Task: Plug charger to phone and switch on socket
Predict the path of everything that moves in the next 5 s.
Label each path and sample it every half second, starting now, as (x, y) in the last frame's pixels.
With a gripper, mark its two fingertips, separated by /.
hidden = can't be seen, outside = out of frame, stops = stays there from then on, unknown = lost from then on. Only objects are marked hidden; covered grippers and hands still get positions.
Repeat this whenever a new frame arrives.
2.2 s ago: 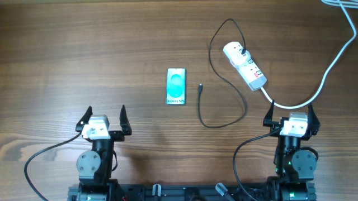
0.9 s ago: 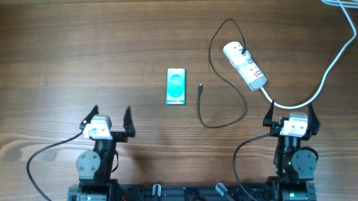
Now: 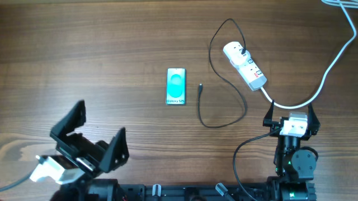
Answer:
robot's left gripper: (82, 97)/(121, 122) (119, 56)/(144, 55) (156, 75)/(180, 67) (159, 78)/(188, 72) (164, 65)/(193, 60) (163, 72)/(191, 68) (164, 73)/(191, 72) (163, 79)/(189, 79) (164, 79)/(190, 80) (165, 83)/(190, 84) (165, 83)/(190, 84)

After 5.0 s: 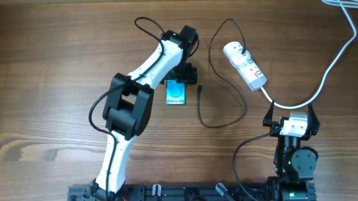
robot's left gripper: (165, 83)/(190, 84) (165, 83)/(190, 84) (165, 87)/(189, 88) (167, 86)/(187, 87) (169, 86)/(186, 87) (167, 87)/(185, 87) (167, 84)/(186, 83) (164, 89)/(189, 88) (164, 86)/(188, 84) (166, 87)/(184, 86) (166, 88)/(182, 88)

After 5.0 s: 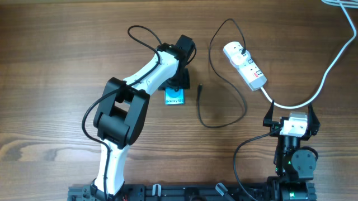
blue-screen Galaxy phone: (174, 87) (173, 90) (172, 72) (172, 54) (171, 53) (171, 53) (171, 53) (171, 53) (171, 53) (171, 53) hidden
robot's left gripper: (166, 88)/(182, 88) (166, 93)/(182, 91) (177, 80)/(189, 70) (170, 60)/(171, 43) stops
robot's right gripper: (274, 101)/(308, 103) (274, 101)/(308, 103) (274, 101)/(308, 103) (274, 101)/(308, 103) (232, 121)/(259, 100) (241, 128)/(264, 97) (235, 109)/(234, 73) (223, 44)/(239, 40) (159, 64)/(193, 55) (157, 66)/(183, 65) (161, 56)/(180, 54)

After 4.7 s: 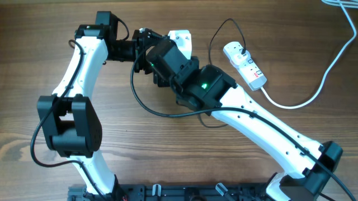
blue-screen Galaxy phone: hidden hidden hidden hidden hidden hidden (175, 53) (173, 56) (171, 57) (171, 57) (166, 56)
robot's left gripper: (171, 62)/(171, 43) (170, 62)/(171, 43) (170, 63)/(171, 44) (170, 62)/(171, 44) (170, 62)/(171, 44) (169, 62)/(170, 41) (169, 66)/(170, 37) (169, 62)/(170, 42) (170, 58)/(170, 46) (170, 53)/(170, 52) (169, 52)/(169, 51)
robot's right gripper: (159, 63)/(182, 62) (162, 56)/(179, 54) (163, 59)/(174, 57) (164, 56)/(174, 55) (166, 56)/(172, 56) (171, 57)/(171, 57) (179, 47)/(180, 47) (176, 56)/(176, 57) (170, 55)/(170, 56) (169, 50)/(170, 61) (183, 26)/(207, 50)

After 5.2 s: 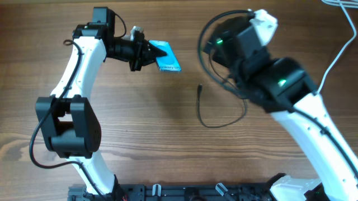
blue-screen Galaxy phone: (164, 56) (119, 77) (117, 78) (117, 77) (117, 77) (117, 77) (117, 77) (134, 62) (161, 42) (166, 41) (168, 40)
black charger cable: (223, 80) (223, 80) (223, 80) (223, 80) (223, 80) (223, 80) (223, 80) (217, 79) (204, 84) (208, 81) (208, 79)
robot's left gripper: (165, 56)/(166, 55) (114, 73)/(115, 73) (114, 74)/(115, 73) (114, 73)/(115, 73) (114, 73)/(115, 72) (114, 73)/(115, 72) (114, 73)/(115, 72) (126, 64)/(127, 63) (164, 40)/(164, 40) (167, 41)/(168, 41) (170, 40)/(170, 40)
robot's right gripper: (216, 35)/(247, 52) (204, 77)/(225, 84) (195, 91)/(206, 92) (197, 92)/(206, 93) (198, 93)/(205, 94) (199, 94)/(203, 95) (200, 94)/(201, 95) (193, 91)/(193, 91) (166, 106)/(166, 106) (175, 90)/(175, 89) (174, 87)/(175, 86)

